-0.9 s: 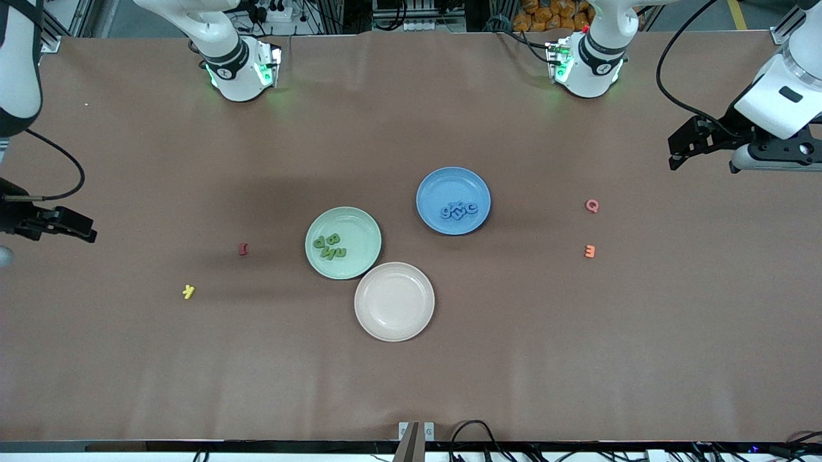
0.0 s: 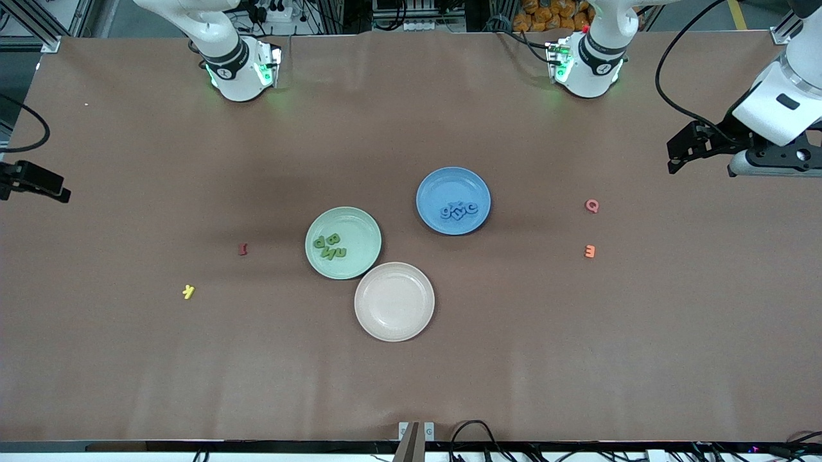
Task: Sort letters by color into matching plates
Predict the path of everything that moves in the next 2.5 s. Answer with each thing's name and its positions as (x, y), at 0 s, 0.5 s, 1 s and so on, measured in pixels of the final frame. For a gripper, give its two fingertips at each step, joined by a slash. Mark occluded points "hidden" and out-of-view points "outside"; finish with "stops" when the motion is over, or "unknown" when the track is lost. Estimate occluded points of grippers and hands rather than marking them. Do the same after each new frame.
robot's right gripper: (13, 195)/(68, 198) (9, 190)/(65, 193) (17, 205)/(71, 208) (28, 209)/(81, 214) (26, 205)/(80, 209) unknown

